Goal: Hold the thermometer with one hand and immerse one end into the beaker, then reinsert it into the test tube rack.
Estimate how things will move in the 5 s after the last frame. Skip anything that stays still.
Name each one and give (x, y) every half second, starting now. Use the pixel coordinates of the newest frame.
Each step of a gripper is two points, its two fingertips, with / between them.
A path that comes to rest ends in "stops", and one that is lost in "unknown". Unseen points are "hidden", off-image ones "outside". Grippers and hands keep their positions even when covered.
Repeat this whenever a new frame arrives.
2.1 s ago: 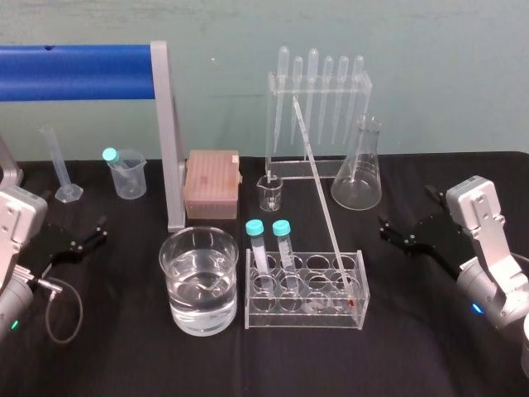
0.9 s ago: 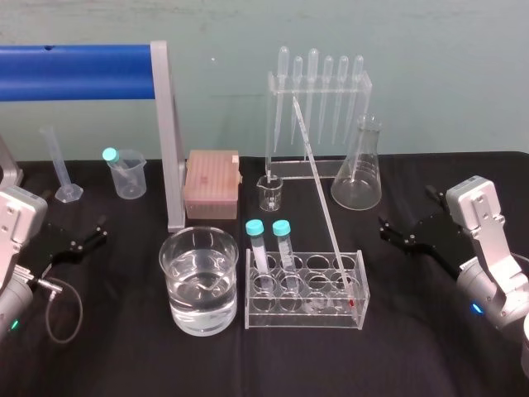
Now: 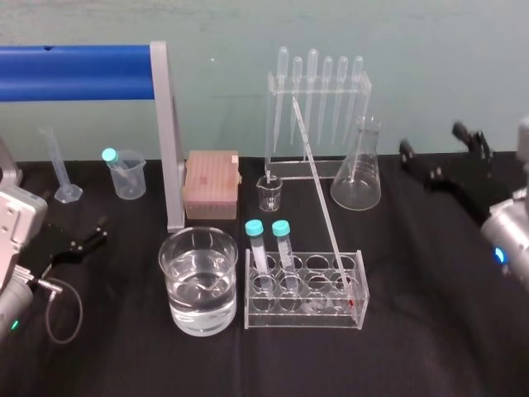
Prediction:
glass thermometer with red bulb: (323, 201) (323, 201) (323, 201) (323, 201) (323, 201) (323, 201) (323, 201) (323, 201) (323, 201) (324, 200) (323, 187)
robot's right gripper: (401, 135)/(451, 119) (330, 97)/(372, 83) (293, 125)/(332, 111) (289, 138)/(326, 122) (278, 154)/(314, 135) (278, 155)/(313, 137) (279, 154)/(314, 137) (280, 153)/(310, 138) (290, 149)/(303, 142) (298, 147)/(300, 146) (301, 136)/(304, 135)

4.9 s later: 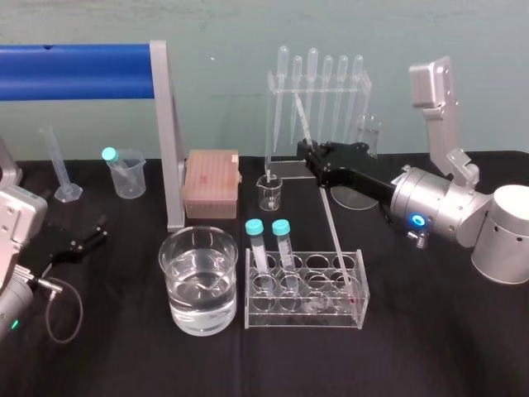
glass thermometer with red bulb: (325, 198) (317, 143) (269, 74) (207, 80) (180, 127) (179, 169) (179, 179) stops
robot's right gripper: (299, 144)/(302, 142) (296, 81)/(298, 80) outside (188, 7)/(190, 5) (158, 72)/(160, 70) (151, 118)/(153, 115) (152, 131)/(154, 128) stops

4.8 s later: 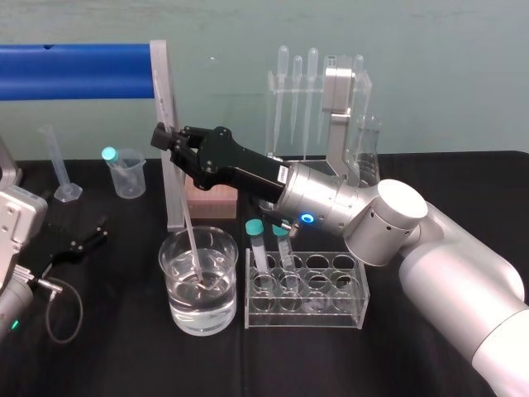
glass thermometer with red bulb: (179, 180) (179, 180) (179, 180) (179, 180) (179, 180) (179, 180) (179, 180) (179, 180) (179, 180) (179, 179) (188, 164)
robot's right gripper: (153, 131)/(155, 129) (153, 131)/(155, 129) (153, 131)/(155, 129) (153, 131)/(155, 129) (153, 131)/(155, 129) (153, 131)/(155, 129) (153, 131)/(155, 129) (153, 131)/(155, 129) (153, 131)/(155, 129) (153, 131)/(155, 129) (159, 119)/(160, 116)

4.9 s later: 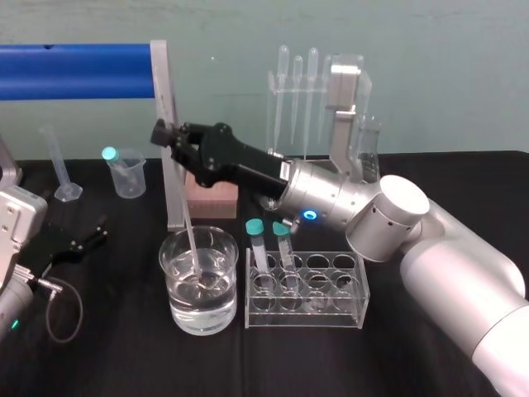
glass thermometer with red bulb: (179, 176) (226, 118) (273, 60) (332, 104) (376, 143) (365, 158) (354, 172) (347, 188) (344, 198) (344, 200) (335, 201)
robot's right gripper: (154, 127)/(155, 124) (184, 55)/(185, 52) outside (363, 47)/(365, 44) (372, 91)/(375, 89) (354, 107)/(356, 105) (344, 122)/(346, 120) (335, 138)/(337, 136) (333, 148)/(335, 147) (333, 149)/(335, 147) (328, 150)/(334, 145)

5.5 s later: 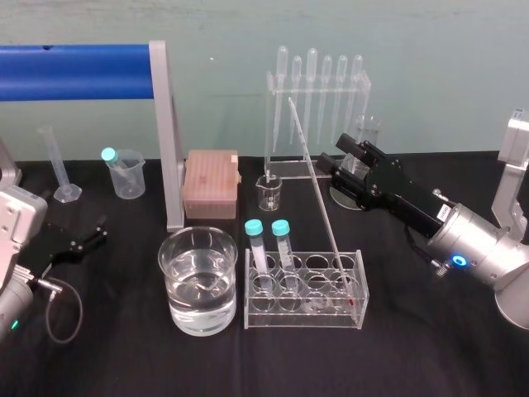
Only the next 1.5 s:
robot's right gripper: (320, 154)/(338, 138) (320, 156)/(346, 134) (376, 171)/(418, 161) (373, 204)/(414, 197)

